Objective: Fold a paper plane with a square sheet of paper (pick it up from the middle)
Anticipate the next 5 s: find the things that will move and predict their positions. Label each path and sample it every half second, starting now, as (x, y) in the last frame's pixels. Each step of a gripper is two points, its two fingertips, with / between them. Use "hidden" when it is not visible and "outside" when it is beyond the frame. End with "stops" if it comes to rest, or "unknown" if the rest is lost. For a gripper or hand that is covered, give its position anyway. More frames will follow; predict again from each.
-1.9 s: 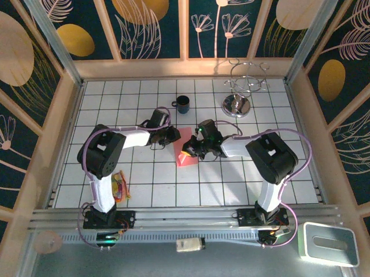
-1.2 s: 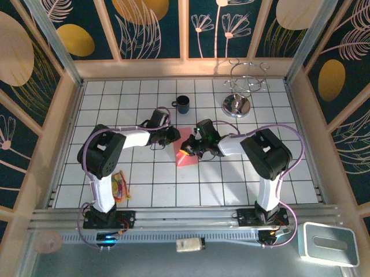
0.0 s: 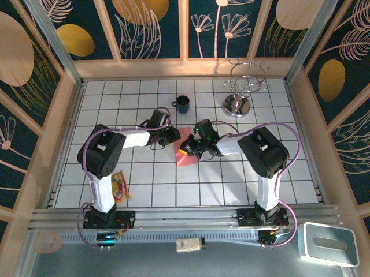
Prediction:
robot's left gripper: (176, 138)/(179, 137) (176, 138)/(179, 137) (176, 138)/(179, 137) (164, 119)/(168, 117) (160, 134)/(163, 132) (173, 143)/(174, 143) (176, 145)/(176, 145) stops
robot's right gripper: (180, 150)/(180, 150) (180, 150)/(180, 150) (180, 150)/(180, 150) (176, 146)/(180, 149) (176, 145)/(180, 149) (180, 149)/(180, 149) (180, 149)/(180, 149) (180, 149)/(180, 149) (180, 145)/(180, 145) (185, 144)/(185, 144) (186, 145)/(187, 145)

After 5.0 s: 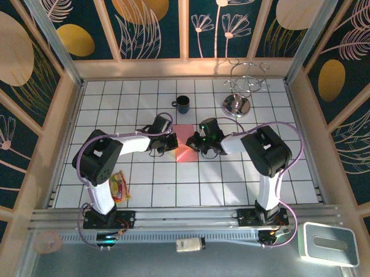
robot's left gripper: (175, 145)/(175, 145) (173, 140)/(175, 139) (181, 151)/(184, 150) (183, 156)/(187, 155) (181, 155)/(185, 154) (180, 155)/(183, 154) (184, 151)/(187, 150) (183, 154)/(186, 154) (181, 156)/(184, 155) (175, 162)/(179, 161) (181, 149)/(182, 149)

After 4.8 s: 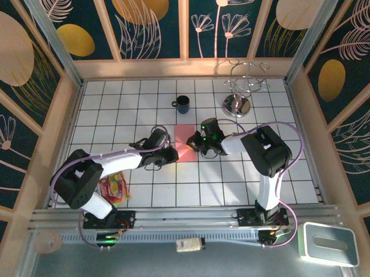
robot's left gripper: (174, 158)/(176, 158) (181, 155)/(181, 155) (179, 158)/(179, 157) (179, 158)/(179, 158) (179, 158)/(179, 158) (178, 158)/(178, 158) (178, 157)/(178, 157) (178, 158)/(178, 158) (178, 159)/(178, 159) (178, 158)/(178, 158) (183, 147)/(185, 146)
robot's right gripper: (187, 145)/(187, 145) (187, 145)/(187, 145) (187, 145)/(187, 145) (184, 133)/(184, 134) (180, 141)/(180, 141) (182, 148)/(182, 148) (182, 148)/(182, 148) (181, 147)/(181, 147) (181, 151)/(182, 151) (193, 139)/(193, 139) (199, 132)/(200, 133)

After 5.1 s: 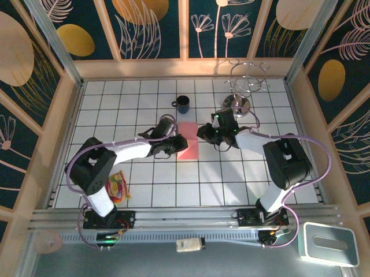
pink paper: (187, 141) (187, 141) (187, 141) (187, 141) (186, 141) (184, 135) (181, 123) (179, 121) (178, 120) stops
robot's left gripper: (184, 146)/(186, 145) (182, 142)/(184, 141) (180, 146)/(182, 145) (180, 146)/(182, 145) (179, 146)/(182, 145) (171, 137)/(178, 133) (169, 134)/(174, 126) (170, 133)/(175, 125) (174, 131)/(176, 127) (174, 129)/(175, 127) (171, 127)/(171, 127)
robot's right gripper: (197, 134)/(199, 136) (191, 139)/(195, 142) (190, 141)/(194, 145) (189, 141)/(192, 145) (188, 141)/(190, 143) (188, 136)/(189, 136) (187, 121)/(187, 121) (184, 119)/(184, 119) (183, 117)/(183, 117) (183, 118)/(183, 118) (192, 116)/(197, 120)

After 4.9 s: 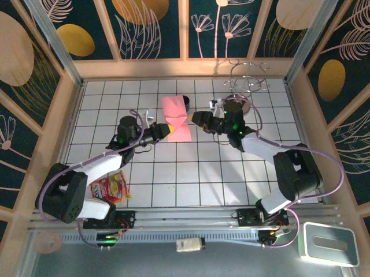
pink paper: (176, 119) (171, 119) (171, 123) (180, 135) (179, 135) stops
robot's left gripper: (173, 128)/(173, 128) (157, 120)/(157, 120) (165, 132)/(165, 132) (175, 142)/(181, 143) (170, 134)/(185, 134) (149, 144)/(162, 138) (156, 146)/(164, 141) (158, 149)/(164, 145) (159, 148)/(165, 144) (167, 145)/(171, 143) (171, 137)/(174, 135)
robot's right gripper: (189, 118)/(193, 121) (206, 112)/(213, 116) (220, 114)/(227, 118) (224, 116)/(231, 121) (208, 124)/(215, 128) (175, 136)/(178, 138) (178, 143)/(181, 145) stops

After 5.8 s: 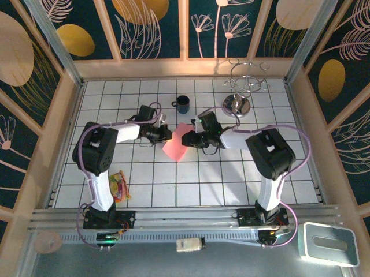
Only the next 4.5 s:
pink paper: (179, 141) (175, 140) (172, 139) (172, 139) (172, 140) (171, 143) (170, 146) stops
robot's left gripper: (172, 138)/(172, 138) (164, 140)/(164, 140) (163, 138)/(163, 138) (164, 139)/(164, 139) (164, 139)/(164, 139) (154, 135)/(159, 130) (162, 132)/(165, 130) (168, 136)/(170, 135) (169, 134)/(171, 133) (169, 134)/(171, 133)
robot's right gripper: (182, 142)/(186, 143) (172, 149)/(179, 146) (164, 157)/(174, 150) (166, 148)/(173, 142) (167, 148)/(170, 146) (171, 151)/(171, 151) (168, 160)/(168, 160) (171, 157)/(171, 157) (175, 153)/(175, 153) (177, 151)/(177, 151)

